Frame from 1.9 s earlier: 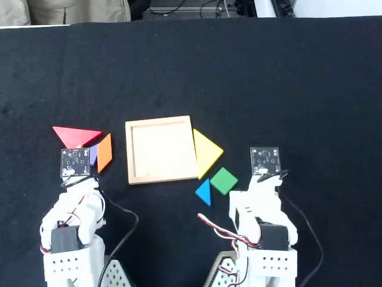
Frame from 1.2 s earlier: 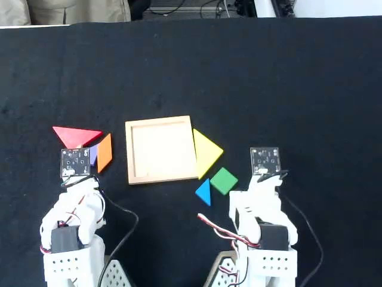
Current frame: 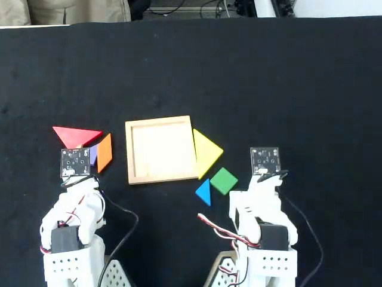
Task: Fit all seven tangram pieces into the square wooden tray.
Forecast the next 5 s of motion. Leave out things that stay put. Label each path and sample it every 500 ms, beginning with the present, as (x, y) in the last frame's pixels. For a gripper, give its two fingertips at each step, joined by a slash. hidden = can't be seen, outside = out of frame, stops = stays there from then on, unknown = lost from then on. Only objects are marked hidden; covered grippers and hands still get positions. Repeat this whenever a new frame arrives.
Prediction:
left gripper: (73, 157)/(78, 157) (73, 157)/(78, 157) (73, 157)/(78, 157) (72, 154)/(76, 154) (67, 139)/(72, 138) (76, 138)/(85, 135) (80, 140)/(99, 135) (79, 141)/(105, 133) (80, 143)/(110, 133) (80, 144)/(113, 130) (80, 144)/(113, 130)
right gripper: (261, 157)/(266, 157) (261, 157)/(266, 157) (257, 156)/(263, 156) (257, 156)/(263, 156) (246, 144)/(259, 141) (241, 141)/(260, 135) (235, 135)/(258, 128) (220, 132)/(244, 126) (202, 142)/(227, 135) (196, 147)/(222, 139) (197, 149)/(221, 141)

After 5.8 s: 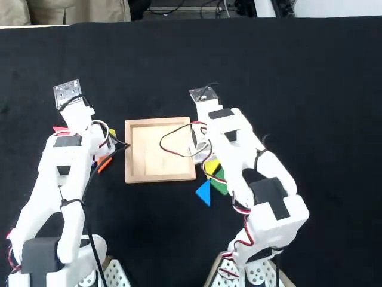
square wooden tray: (159, 150) (159, 150) (159, 150) (159, 150) (153, 151) (149, 152) stops
large yellow triangle: (208, 152) (208, 152) (208, 152) (208, 152) (203, 143) (198, 134) (197, 132) (196, 132) (196, 131) (195, 130) (192, 125)
right gripper: (198, 152)/(221, 143) (198, 152)/(220, 143) (198, 152)/(219, 143) (199, 152)/(218, 142) (199, 149)/(217, 139) (197, 142)/(216, 130) (193, 137)/(212, 123) (189, 135)/(207, 121) (187, 135)/(204, 120) (188, 135)/(202, 119) (185, 129)/(199, 113)

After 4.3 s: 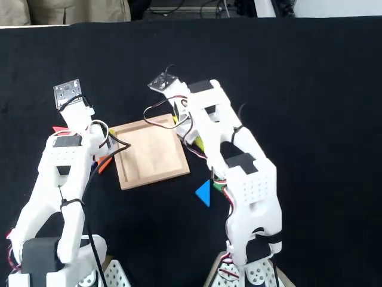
large yellow triangle: (195, 131) (195, 130) (188, 118) (151, 142) (134, 152) (134, 155) (131, 155) stops
left gripper: (80, 144)/(113, 130) (80, 144)/(113, 130) (78, 144)/(111, 130) (39, 162)/(67, 142) (34, 167)/(60, 146) (35, 167)/(61, 146) (35, 167)/(61, 146) (39, 162)/(67, 141) (47, 152)/(76, 134) (50, 135)/(82, 116) (55, 112)/(73, 137)
right gripper: (187, 135)/(202, 120) (189, 134)/(202, 118) (179, 121)/(195, 105) (142, 146)/(156, 129) (124, 155)/(138, 139) (130, 140)/(145, 127) (134, 143)/(146, 133) (156, 139)/(168, 130) (191, 124)/(204, 118) (204, 159)/(217, 153) (203, 158)/(216, 152)

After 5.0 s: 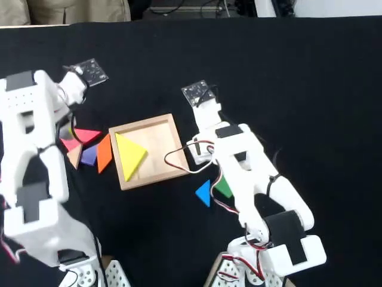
large red triangle: (76, 137) (76, 137) (75, 138) (69, 151) (65, 151) (64, 151) (63, 151) (64, 152) (66, 151) (61, 148) (63, 148)
small tan triangle: (75, 157) (75, 157) (78, 158) (82, 166) (81, 171) (80, 174) stops
left gripper: (55, 112)/(73, 137) (57, 105)/(78, 123) (44, 114)/(64, 131) (35, 135)/(53, 167) (49, 138)/(76, 166) (53, 140)/(85, 162) (50, 142)/(84, 158) (48, 144)/(83, 154) (48, 144)/(85, 146) (48, 143)/(86, 150) (48, 142)/(85, 151)

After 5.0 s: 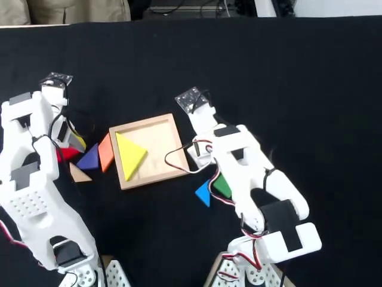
large red triangle: (63, 148) (66, 150) (67, 151) (66, 151) (63, 149) (63, 149) (64, 149) (65, 139) (83, 130) (115, 134) (143, 151)
left gripper: (48, 142)/(85, 151) (43, 128)/(88, 133) (41, 134)/(78, 146) (44, 143)/(76, 159) (50, 145)/(84, 159) (50, 145)/(84, 159) (51, 146)/(84, 160) (51, 138)/(88, 146) (69, 135)/(106, 129) (100, 140)/(134, 122) (128, 158)/(162, 139)
right gripper: (204, 161)/(216, 154) (204, 161)/(216, 154) (204, 161)/(216, 154) (204, 161)/(216, 154) (204, 161)/(216, 154) (204, 161)/(216, 154) (204, 161)/(216, 154) (204, 161)/(216, 154) (218, 158)/(231, 153) (239, 152)/(253, 151) (239, 152)/(253, 150)

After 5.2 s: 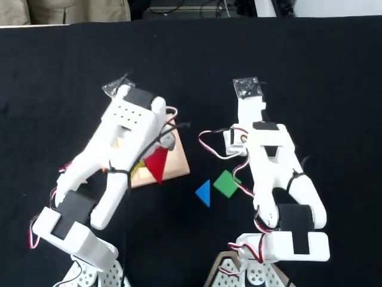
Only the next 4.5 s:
large red triangle: (155, 157) (159, 156) (163, 155) (163, 155) (163, 155) (163, 155) (163, 155) (163, 157) (163, 161) (162, 162)
left gripper: (140, 164)/(173, 146) (141, 171)/(182, 131) (133, 172)/(179, 111) (69, 140)/(105, 59) (26, 171)/(80, 122) (12, 191)/(82, 169) stops
right gripper: (239, 152)/(253, 150) (239, 152)/(253, 150) (236, 150)/(250, 148) (214, 140)/(227, 136) (169, 134)/(181, 127) (144, 134)/(155, 127) (140, 141)/(151, 133) (139, 146)/(150, 137) (139, 147)/(149, 139) (138, 149)/(148, 140)

